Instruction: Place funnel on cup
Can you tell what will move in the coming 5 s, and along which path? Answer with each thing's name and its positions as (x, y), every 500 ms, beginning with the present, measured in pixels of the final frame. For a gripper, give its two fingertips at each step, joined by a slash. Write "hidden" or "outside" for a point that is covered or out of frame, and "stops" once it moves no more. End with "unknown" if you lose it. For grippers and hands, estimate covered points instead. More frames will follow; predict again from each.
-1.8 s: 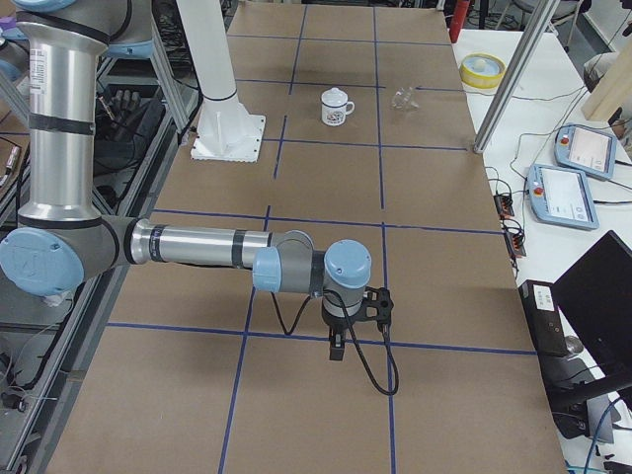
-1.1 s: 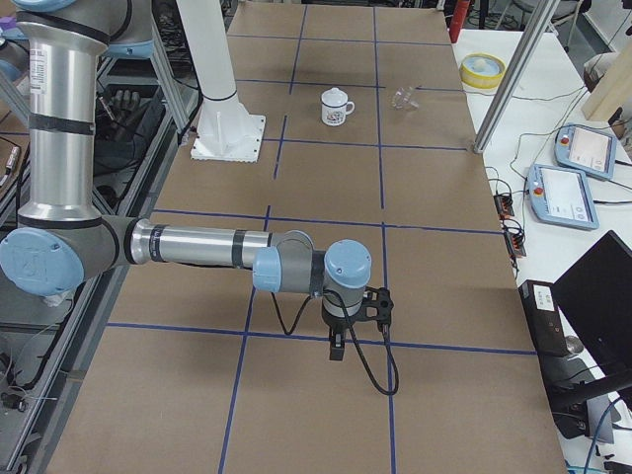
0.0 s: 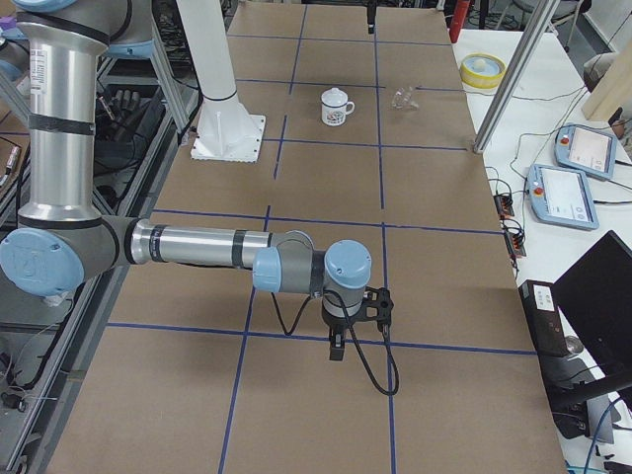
white cup lid: (335, 95) (335, 95) (335, 95) (335, 95) (335, 93) (336, 90) (337, 86) (338, 82) (339, 81) (340, 83) (340, 87)
robot's left gripper: (361, 42)/(360, 50) (346, 65)/(344, 76) (339, 81)/(339, 92) (335, 87)/(335, 98) (334, 90)/(333, 99) (334, 91)/(333, 99) (333, 91)/(333, 95) (340, 72)/(339, 76) (338, 71)/(338, 75) (338, 81)/(337, 86) (338, 85)/(337, 90)

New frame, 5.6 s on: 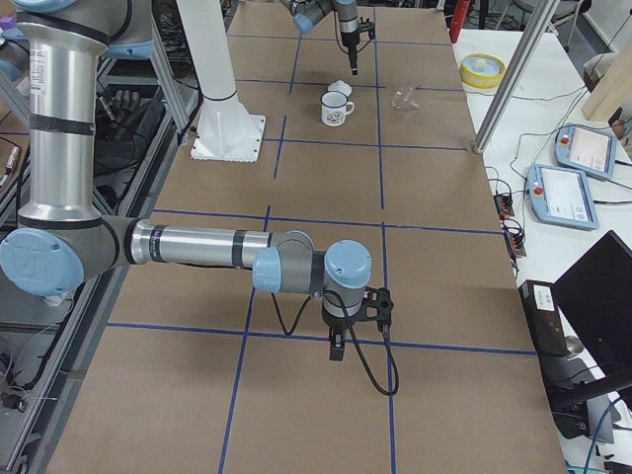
clear funnel: (404, 99) (404, 99) (404, 99) (404, 99) (405, 95) (408, 86) (411, 76) (394, 72) (372, 68) (351, 64) (341, 72)
robot's left gripper: (354, 66)/(355, 77) (378, 61)/(389, 66) (391, 82)/(407, 83) (393, 92)/(409, 93) (398, 96)/(412, 96) (407, 95)/(411, 95) (416, 74)/(418, 73) (402, 58)/(404, 57) (385, 50)/(386, 50) (357, 63)/(358, 64) (336, 75)/(337, 77)

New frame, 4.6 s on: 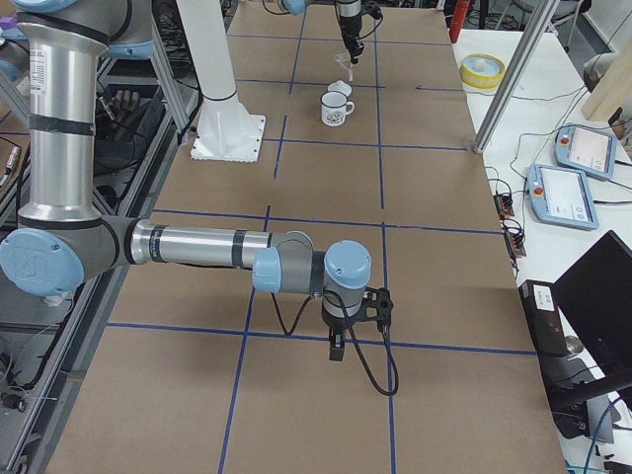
clear funnel: (347, 63) (340, 75) (333, 86) (334, 94) stops
robot's left gripper: (352, 66)/(353, 67) (334, 77)/(335, 79) (331, 89)/(331, 91) (332, 99)/(333, 101) (332, 93)/(332, 107) (334, 83)/(333, 99) (359, 61)/(358, 73) (377, 24)/(373, 36) outside/(364, 10) outside/(354, 4) outside/(352, 3)

